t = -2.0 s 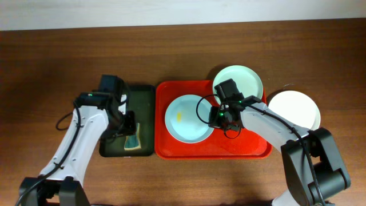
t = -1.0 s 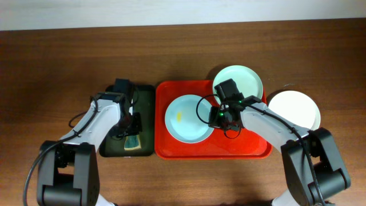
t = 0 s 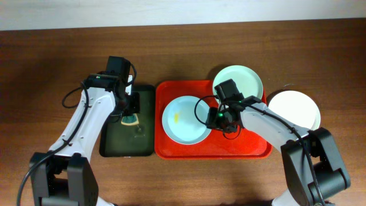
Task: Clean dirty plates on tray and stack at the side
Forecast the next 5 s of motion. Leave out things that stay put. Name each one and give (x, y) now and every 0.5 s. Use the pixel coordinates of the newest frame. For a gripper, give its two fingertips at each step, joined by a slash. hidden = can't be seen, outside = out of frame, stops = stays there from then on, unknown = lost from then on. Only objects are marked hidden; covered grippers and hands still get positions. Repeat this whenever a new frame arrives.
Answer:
green and yellow sponge: (130, 118) (144, 119) (162, 119) (169, 119) (171, 118) (173, 118) (178, 120) (175, 121) (177, 122) (173, 129) (170, 126)
robot's left gripper: (130, 111)/(130, 111) (129, 110)/(129, 110) (171, 113)/(171, 113) (174, 110)/(174, 110) (180, 121)/(180, 121) (173, 115)/(173, 115) (184, 121)/(184, 121) (175, 116)/(175, 116) (188, 119)/(188, 119) (170, 123)/(170, 123) (173, 121)/(173, 121)
robot's right gripper: (206, 124)/(216, 127) (211, 125)/(211, 125) stops

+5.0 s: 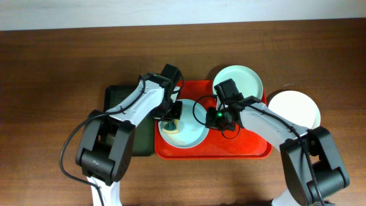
green and yellow sponge: (170, 126) (182, 125) (166, 117) (132, 125) (132, 133) (132, 129) stops
light blue plate: (184, 124) (184, 124) (183, 123) (183, 123) (183, 123) (183, 123) (184, 123) (185, 122) (186, 101) (144, 108) (137, 104)
robot's left gripper: (173, 121)/(173, 121) (187, 120)/(187, 120) (168, 110)/(168, 110) (132, 125)/(132, 125) (125, 129)/(141, 128) (74, 116)/(103, 101) stops
robot's right gripper: (208, 125)/(209, 125) (209, 125)/(209, 125) (208, 125)/(208, 125) (208, 125)/(208, 125) (206, 124)/(210, 125) (207, 125)/(211, 125) (209, 124)/(209, 124) (211, 128)/(211, 128) (212, 106)/(212, 106) (170, 108)/(170, 108) (164, 116)/(164, 116)

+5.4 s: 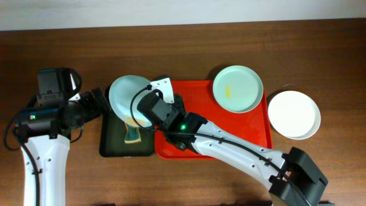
light blue plate: (133, 101) (129, 90) (127, 82) (126, 77) (126, 77) (141, 85) (177, 91) (233, 92) (288, 105) (296, 113) (295, 114)
robot's right gripper: (162, 97)/(162, 97) (153, 78)/(153, 78) (138, 71)/(138, 71) (139, 72)/(139, 71) (140, 72)/(140, 72) (163, 82)/(163, 82) (196, 89)/(196, 89) (258, 99)/(258, 99) (316, 121)/(316, 121) (317, 134)/(318, 136) (282, 115)/(294, 123)

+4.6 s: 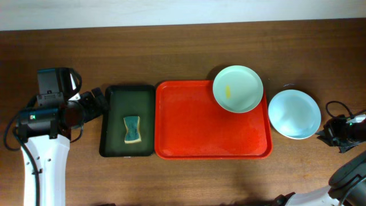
light green plate: (238, 89) (238, 89) (238, 89) (238, 89) (233, 86) (208, 110) (195, 123) (193, 123) stops
robot's right gripper: (317, 134)/(318, 136) (275, 94)/(290, 99) (260, 74)/(274, 76) (257, 83)/(264, 84) (259, 89)/(259, 89) (233, 114)/(233, 114) (215, 124)/(220, 124) (218, 118)/(224, 119) (216, 111)/(222, 111) (215, 104)/(220, 103) (217, 117)/(223, 118)

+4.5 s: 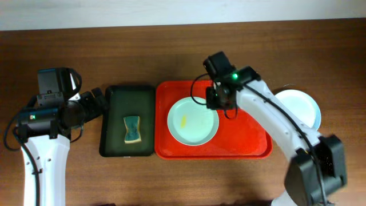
green and yellow sponge: (132, 129) (132, 129) (132, 129) (132, 129) (132, 129) (132, 129) (132, 129) (132, 130) (133, 130) (138, 125) (143, 119)
robot's left gripper: (74, 116)/(103, 101) (74, 116)/(103, 101) (74, 116)/(103, 101) (74, 116)/(103, 101) (76, 110)/(105, 95) (116, 121)/(131, 119) (128, 126)/(136, 125) (129, 129)/(135, 128) (132, 126)/(132, 126) (134, 109)/(134, 109) (135, 111)/(135, 111)
robot's right gripper: (215, 104)/(220, 103) (217, 117)/(223, 118) (217, 120)/(221, 121) (218, 123)/(218, 123) (218, 123)/(218, 123) (218, 123)/(218, 123) (218, 123)/(218, 123) (218, 123)/(218, 123) (217, 127)/(218, 127) (216, 125)/(216, 125) (214, 125)/(214, 125)

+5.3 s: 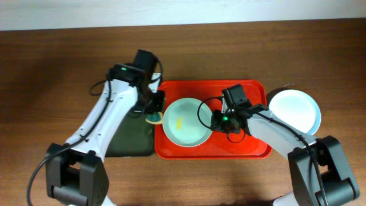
green and yellow sponge: (154, 117) (171, 118) (174, 123) (176, 113) (175, 116) (174, 123) (175, 123) (184, 118) (179, 124) (184, 130) (182, 126)
robot's left gripper: (154, 110)/(154, 110) (173, 113)/(173, 113) (175, 120)/(175, 120) (186, 119)/(186, 119) (178, 114)/(178, 114) (185, 123)/(185, 123) (175, 117)/(175, 117) (188, 124)/(188, 124) (178, 121)/(178, 121) (185, 124)/(185, 124) (179, 111)/(179, 111)

